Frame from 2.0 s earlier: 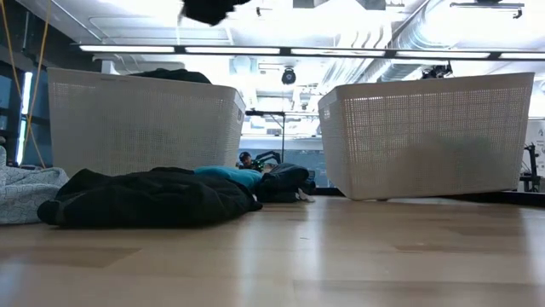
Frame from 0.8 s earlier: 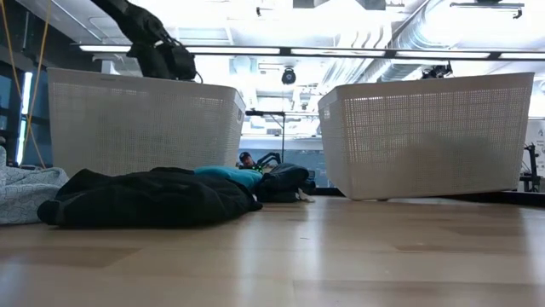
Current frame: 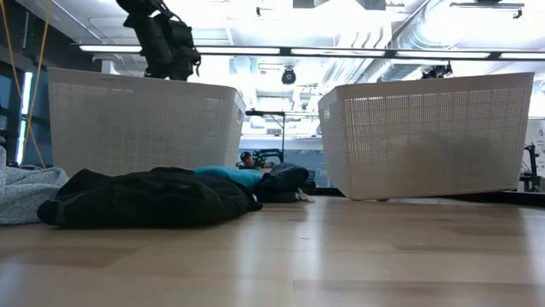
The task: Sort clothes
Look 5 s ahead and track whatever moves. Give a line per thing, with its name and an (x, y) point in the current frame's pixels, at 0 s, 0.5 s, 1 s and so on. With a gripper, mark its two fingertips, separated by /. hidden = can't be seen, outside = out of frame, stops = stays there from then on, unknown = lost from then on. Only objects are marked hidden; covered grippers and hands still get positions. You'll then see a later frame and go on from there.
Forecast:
teal garment: (227, 181) (227, 181) (227, 181) (223, 176) (218, 167) (215, 152) (269, 59) (370, 37) hidden hidden hidden
robot's left gripper: (173, 110)/(185, 102) (167, 84)/(183, 73) (179, 13)/outside outside outside outside outside outside outside outside (200, 3)/outside
robot's right gripper: outside outside (249, 49)/(251, 64) (222, 143)/(240, 152) (224, 203)/(234, 202) (230, 146)/(231, 146) (295, 37)/(295, 37) (400, 36)/(401, 36) (417, 124)/(417, 124) (424, 141)/(436, 143) (407, 83)/(425, 89)

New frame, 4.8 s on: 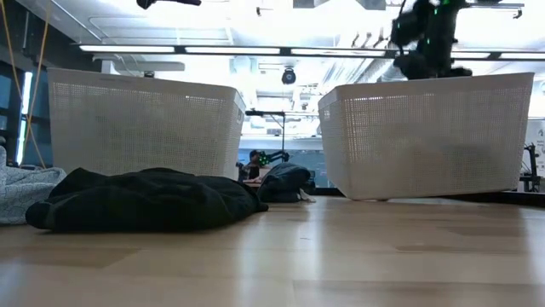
light gray garment: (23, 193) (23, 193) (23, 193) (23, 193) (25, 193) (24, 188) (56, 89) (181, 75) (232, 44) (232, 46) (347, 41)
large black garment: (146, 201) (146, 201) (146, 201) (146, 201) (146, 201) (154, 203) (154, 203) (235, 197) (241, 197) stops
robot's left gripper: (201, 1)/outside (154, 15)/outside outside outside outside outside (54, 4)/outside outside outside outside outside
robot's right gripper: (415, 106)/(434, 109) (374, 39)/(386, 52) (347, 2)/(354, 21) (337, 8)/(345, 27) outside/(337, 18) outside/(307, 14) (284, 5)/(290, 29) outside outside outside outside

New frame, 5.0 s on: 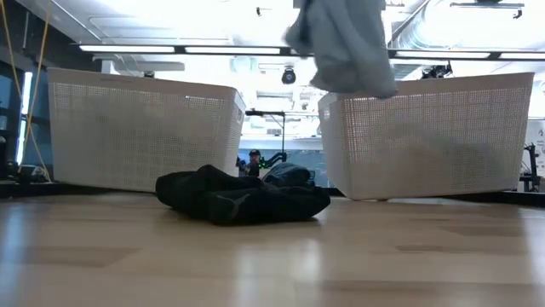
light gray garment: (347, 41) (391, 75) hidden hidden hidden hidden hidden hidden hidden hidden hidden
large black garment: (241, 197) (241, 197) (241, 197) (241, 197) (241, 197) (241, 197) (242, 197) (235, 177) (217, 125) (202, 62) (195, 27)
robot's left gripper: outside outside outside outside (188, 13)/outside (212, 90)/(212, 74) (217, 186)/(217, 184) (200, 221)/(200, 221) (196, 115)/(196, 115) (215, 10)/(215, 10) (159, 53)/(159, 53)
robot's right gripper: outside (393, 42)/(395, 42) (387, 149)/(389, 150) (394, 161)/(403, 163) (384, 95)/(401, 103) (369, 39)/(377, 56) (357, 38)/(365, 59) (339, 6)/(345, 32) (326, 16)/(333, 37) (318, 24)/(326, 44) (316, 20)/(324, 41)

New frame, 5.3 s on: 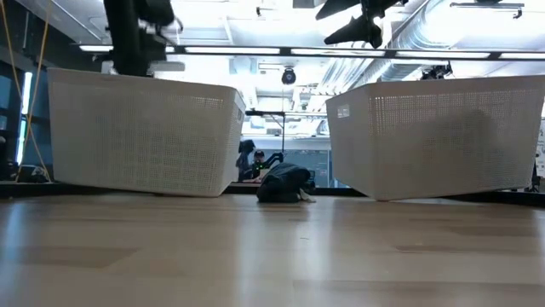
dark navy garment: (284, 183) (284, 183) (284, 183) (284, 183) (284, 183) (284, 183) (283, 185) (279, 178) (256, 112) (215, 33) (213, 19)
robot's left gripper: (139, 96)/(139, 96) (130, 109)/(136, 111) (136, 74)/(151, 72) (185, 23)/(190, 13) (195, 2)/outside outside outside outside outside outside outside
robot's right gripper: (316, 19)/(324, 41) (316, 18)/(324, 41) (315, 19)/(324, 41) (304, 27)/(311, 50) (286, 32)/(295, 52) (275, 125)/(287, 127) (282, 189)/(289, 185) (280, 194)/(280, 194) (285, 77)/(285, 77) outside outside

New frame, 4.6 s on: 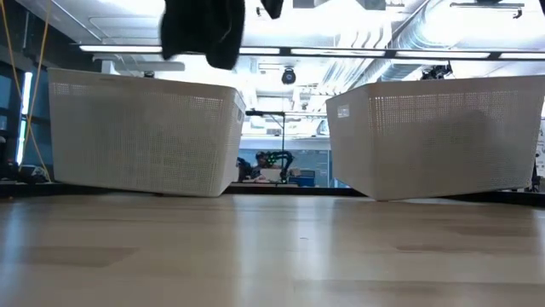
dark navy garment: (207, 20) (215, 19) (219, 15) (206, 10) (177, 24) hidden (176, 86) (179, 82) stops
white laundry basket: (435, 137) (435, 137) (435, 137) (435, 137) (435, 137) (435, 137) (435, 137) (435, 137) (435, 130) (432, 123) (429, 131)
robot's left gripper: outside outside outside outside (182, 31)/(182, 31) (165, 114)/(165, 114) (162, 89)/(171, 87) (163, 42)/(173, 34) (171, 37)/(179, 28) (176, 36)/(184, 26) (178, 34)/(185, 23)
robot's right gripper: outside outside outside outside outside outside (349, 16)/(352, 28) (398, 77)/(393, 80) (372, 92)/(371, 92) (334, 62)/(334, 63) (338, 93)/(338, 94)

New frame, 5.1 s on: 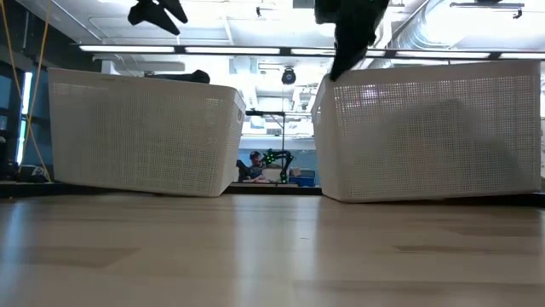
robot's left gripper: (179, 33)/(185, 22) outside (148, 81)/(148, 79) (169, 60)/(169, 59) (160, 93)/(157, 92) (156, 94)/(156, 94) (156, 89)/(156, 89) (159, 83)/(157, 77) (176, 7)/outside outside (181, 3)/outside
robot's right gripper: (333, 82)/(333, 85) (317, 7)/(319, 20) outside outside outside outside outside outside outside outside outside

